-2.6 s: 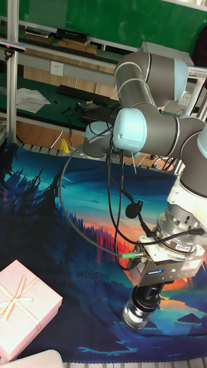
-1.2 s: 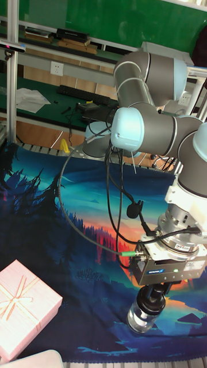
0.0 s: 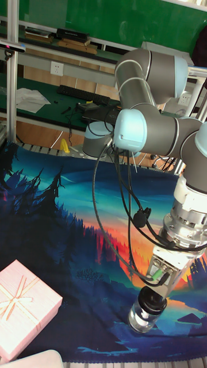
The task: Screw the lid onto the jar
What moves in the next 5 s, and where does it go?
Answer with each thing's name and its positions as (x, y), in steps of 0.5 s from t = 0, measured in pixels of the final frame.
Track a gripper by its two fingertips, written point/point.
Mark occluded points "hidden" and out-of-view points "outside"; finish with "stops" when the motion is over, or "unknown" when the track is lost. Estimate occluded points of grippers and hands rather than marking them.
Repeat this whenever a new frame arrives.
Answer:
robot gripper: (153, 301)/(157, 289) (152, 300)/(156, 291) (152, 300)/(155, 294) (150, 300)/(155, 295) (148, 300)/(155, 296) (148, 301)/(157, 298) (149, 301)/(160, 300) (148, 302)/(162, 300) (146, 301)/(162, 298) (145, 301)/(163, 295) (147, 301)/(163, 291)

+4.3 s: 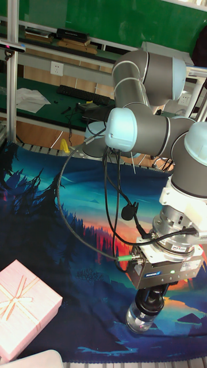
black jar lid: (150, 301) (151, 301) (151, 301) (152, 301) (151, 301) (149, 301) (148, 302) (147, 303) stops
clear glass jar: (141, 318) (142, 318) (142, 318) (142, 318) (142, 318) (141, 319) (139, 320) stops
robot gripper: (145, 301)/(162, 297) (146, 300)/(164, 290) (148, 301)/(161, 291) (151, 301)/(158, 291) (151, 301)/(157, 292) (150, 300)/(156, 294) (148, 300)/(157, 296) (147, 301)/(157, 296) (146, 299)/(160, 294) (144, 298)/(162, 291) (143, 297)/(164, 289)

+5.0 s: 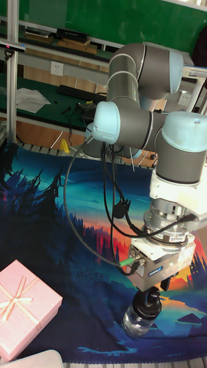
robot gripper: (143, 297)/(164, 289) (147, 306)/(158, 297) (148, 308)/(156, 298) (148, 307)/(155, 299) (147, 305)/(154, 298) (147, 303)/(154, 297) (147, 302)/(154, 296) (146, 303)/(153, 297) (146, 305)/(153, 298) (146, 306)/(153, 300) (145, 306)/(154, 301)

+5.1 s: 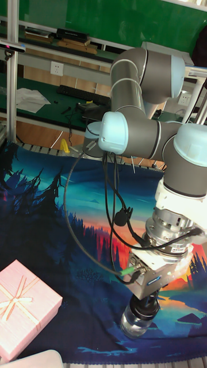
black jar lid: (145, 305) (146, 305) (146, 305) (146, 304) (147, 301) (147, 297) (148, 290) (149, 283) (149, 276) (149, 269) (149, 263)
clear glass jar: (136, 322) (136, 322) (138, 324) (138, 322) (138, 319) (138, 316) (140, 309) (141, 302) (141, 295) (141, 288) (142, 283)
robot gripper: (145, 307)/(154, 302) (145, 305)/(156, 302) (144, 305)/(156, 303) (145, 304)/(157, 301) (146, 301)/(158, 298) (147, 298)/(158, 295) (148, 290)/(159, 288) (149, 283)/(160, 281) (149, 275)/(160, 274) (149, 268)/(160, 267) (149, 263)/(160, 262)

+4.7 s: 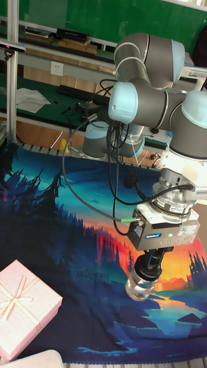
black jar lid: (148, 266) (150, 262) (151, 258) (153, 254) (156, 251) (157, 250) (156, 251) (156, 253) (155, 255) (155, 256) (154, 258)
clear glass jar: (141, 286) (142, 281) (143, 277) (145, 274) (147, 270) (148, 269) (148, 270) (148, 271) (147, 273) (147, 275) (146, 277)
robot gripper: (148, 265)/(159, 264) (150, 261)/(161, 260) (151, 257)/(162, 256) (153, 254)/(163, 253) (155, 251)/(166, 251) (156, 250)/(167, 250) (156, 251)/(167, 251) (155, 253)/(166, 252) (155, 254)/(166, 254) (154, 256)/(165, 256) (154, 258)/(165, 257)

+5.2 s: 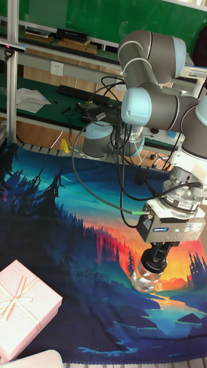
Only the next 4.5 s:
black jar lid: (154, 259) (154, 261) (153, 264) (153, 265) stops
clear glass jar: (146, 277) (146, 280) (145, 282) stops
robot gripper: (154, 258)/(165, 258) (154, 260)/(164, 260) (153, 263)/(164, 262) (153, 264)/(164, 263) (152, 266)/(164, 263) (150, 269)/(166, 261) (151, 269)/(168, 259) (153, 266)/(170, 255) (155, 261)/(172, 251) (156, 258)/(174, 248)

